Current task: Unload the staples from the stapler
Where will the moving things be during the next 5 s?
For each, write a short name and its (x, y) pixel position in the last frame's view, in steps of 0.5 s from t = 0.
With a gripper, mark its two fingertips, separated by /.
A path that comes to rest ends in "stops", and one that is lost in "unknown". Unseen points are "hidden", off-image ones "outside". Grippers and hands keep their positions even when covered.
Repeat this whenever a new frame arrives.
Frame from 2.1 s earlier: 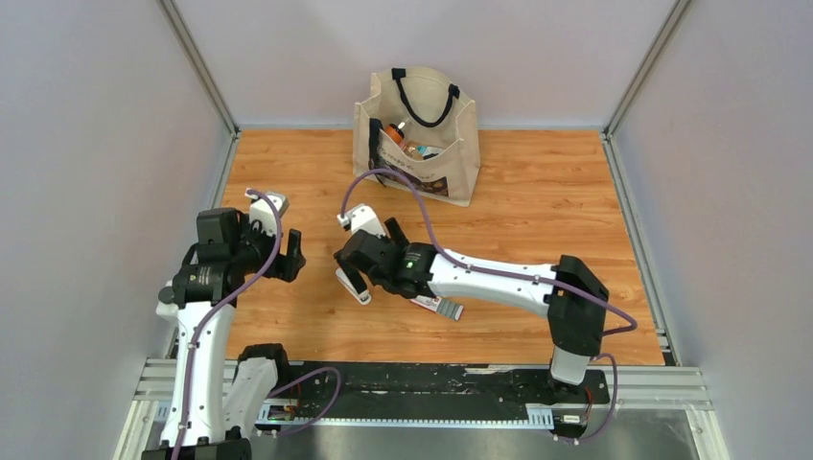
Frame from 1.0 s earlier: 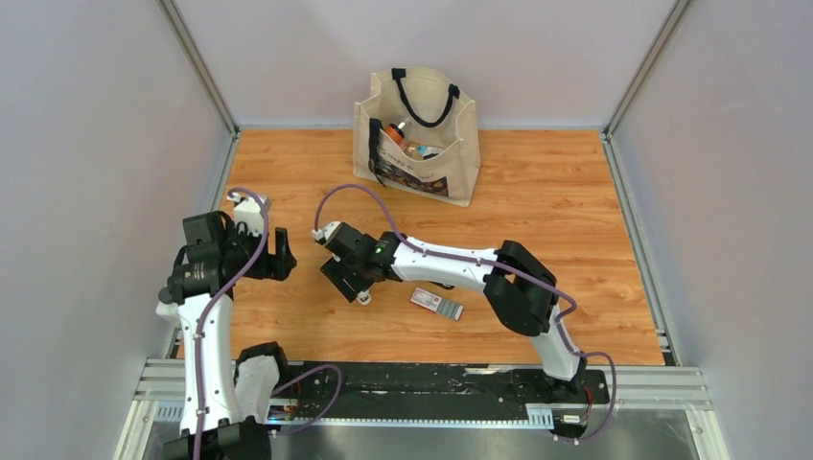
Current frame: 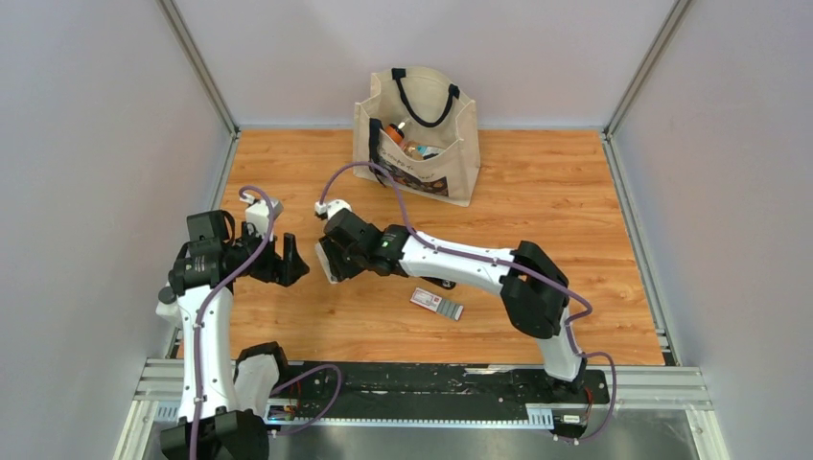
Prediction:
white stapler: (327, 262) (316, 252) (317, 255) (321, 260) (332, 268) (352, 288) (353, 281) (341, 242) (334, 244) (337, 246) (344, 264)
robot's left gripper: (281, 259)/(307, 267) (284, 257)/(306, 274) (291, 267)/(307, 289) (296, 271)/(307, 288) (303, 276)/(308, 284) (300, 262)/(303, 268) (312, 258)/(320, 273) (323, 272)/(330, 291) (329, 264)/(336, 280) (330, 270)/(333, 275) (323, 268)/(323, 268)
robot's right gripper: (336, 269)/(345, 264) (332, 267)/(342, 264) (324, 264)/(333, 263) (320, 270)/(328, 269) (331, 278)/(339, 277) (355, 301)/(363, 298) (352, 286)/(362, 283) (338, 249)/(348, 249) (327, 254)/(337, 256) (330, 260)/(339, 261) (341, 281)/(350, 281)

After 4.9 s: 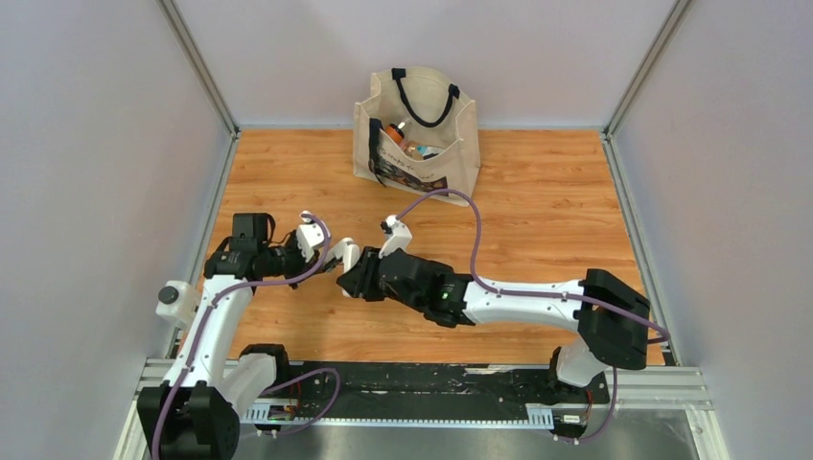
black stapler: hidden hidden (427, 272) hidden hidden hidden (427, 272) (427, 272) (427, 272) (426, 269) (417, 256)
robot's left gripper: (323, 268)/(323, 268) (316, 266)/(316, 266) (316, 267)/(316, 267) (321, 265)/(326, 278) (297, 229)/(312, 239) (287, 228)/(304, 235) (282, 228)/(300, 234) (295, 229)/(314, 238) (300, 235)/(319, 245) (309, 238)/(328, 250) (333, 235)/(350, 249)
robot's right gripper: (340, 279)/(349, 279) (345, 297)/(354, 293) (346, 300)/(355, 293) (337, 274)/(347, 269) (346, 275)/(355, 270) (338, 281)/(347, 275) (333, 287)/(356, 273) (399, 257)/(424, 237) (427, 277)/(448, 256) (435, 273)/(444, 266) (426, 264)/(434, 259)

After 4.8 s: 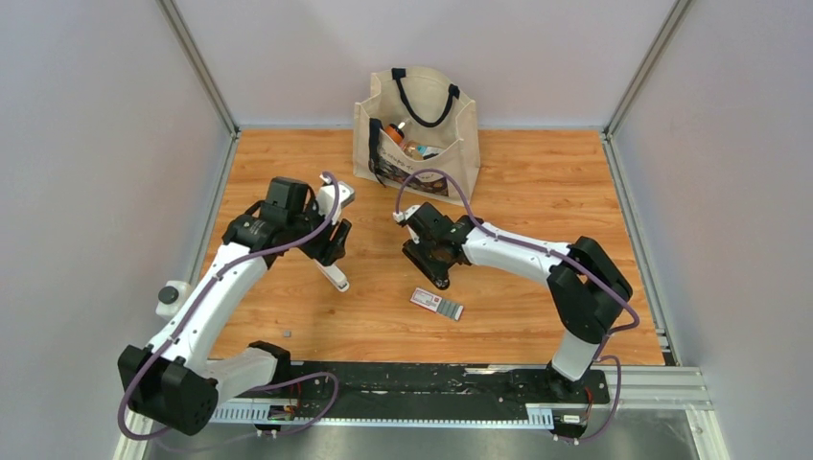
black stapler: (426, 266) (405, 243) (396, 235) (388, 233) (387, 231) (388, 229) (391, 234) (402, 250) (409, 259) (414, 255) (418, 244)
grey staple strip: hidden hidden hidden hidden hidden hidden hidden hidden (347, 309) (334, 321) (334, 321)
robot's left gripper: (327, 239)/(344, 253) (343, 231)/(360, 246) (352, 245)/(367, 261) (371, 256)/(384, 275) (368, 262)/(381, 281) (370, 261)/(380, 277) (369, 263)/(372, 267) (360, 252)/(361, 255) (364, 241)/(365, 244) (373, 253)/(375, 258) (371, 265)/(373, 273)
robot's right gripper: (432, 270)/(439, 264) (416, 243)/(425, 241) (410, 235)/(419, 235) (396, 238)/(405, 239) (396, 237)/(405, 237) (393, 239)/(401, 240) (397, 246)/(405, 247) (411, 285)/(419, 284) (422, 295)/(429, 291) (423, 268)/(431, 265) (424, 233)/(433, 231)

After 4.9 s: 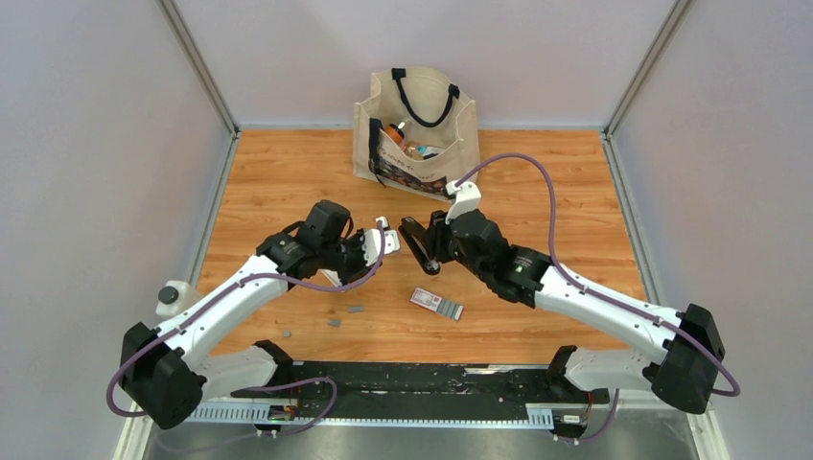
black stapler: (419, 245) (409, 239) (402, 236) stops
robot's left gripper: (373, 265)/(375, 273) (358, 284)/(359, 303) (354, 293)/(355, 313) (352, 288)/(353, 309) (359, 295)/(358, 317) (362, 298)/(360, 319) (363, 308)/(363, 313) (361, 299)/(361, 313) (358, 307)/(358, 308) (375, 263)/(375, 263) (399, 225)/(399, 225)
robot's right gripper: (423, 235)/(433, 233) (408, 230)/(416, 226) (402, 226)/(410, 222) (399, 237)/(419, 226) (430, 208)/(454, 201) (451, 224)/(473, 218) (454, 229)/(471, 225) (455, 232)/(471, 228) (457, 233)/(471, 230) (451, 238)/(464, 233) (426, 234)/(437, 226)

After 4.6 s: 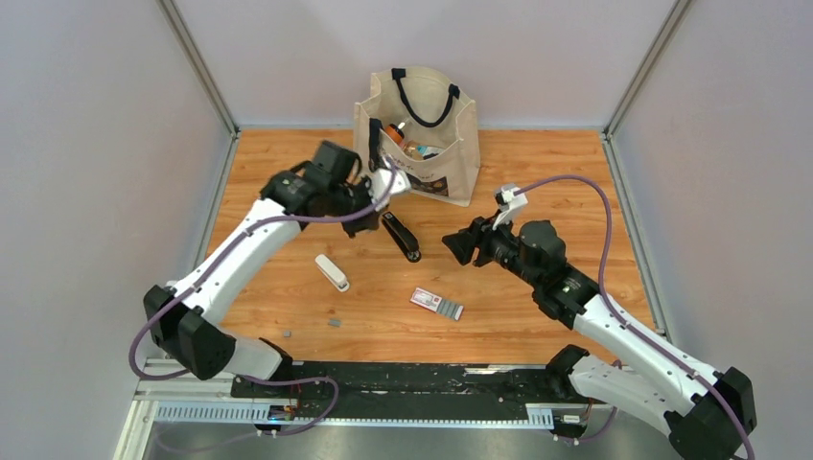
grey staple strip: hidden hidden (404, 225) (403, 225) (404, 229) (438, 254) hidden hidden hidden hidden hidden
robot's left gripper: (379, 227)/(379, 227) (404, 224)/(404, 224) (406, 210)/(406, 210) (405, 216)/(405, 216) (403, 221)/(403, 222) (400, 222)/(406, 228) (428, 258)/(434, 267) (433, 273)/(437, 280) (427, 287)/(431, 292) stops
robot's right gripper: (444, 238)/(458, 232) (421, 231)/(431, 223) (406, 233)/(412, 225) (401, 228)/(406, 222) (400, 229)/(401, 228) (435, 258)/(437, 257) (474, 292)/(477, 293) (482, 299)/(485, 299) (483, 297)/(486, 298) (483, 299)/(487, 299) (469, 302)/(473, 302)

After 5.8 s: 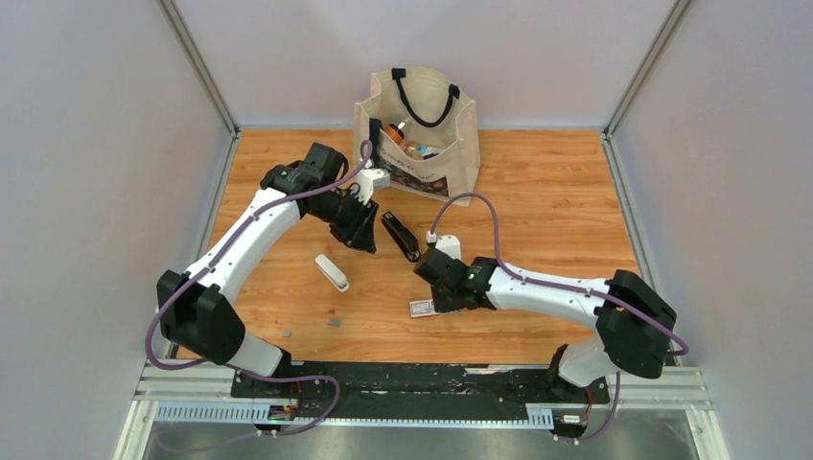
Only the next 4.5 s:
robot's right gripper: (439, 303)/(443, 302) (441, 311)/(445, 310) (440, 309)/(444, 308) (440, 306)/(444, 305) (440, 305)/(444, 304) (439, 304)/(446, 303) (440, 304)/(450, 302) (442, 293)/(450, 292) (442, 287)/(449, 285) (440, 287)/(445, 286)

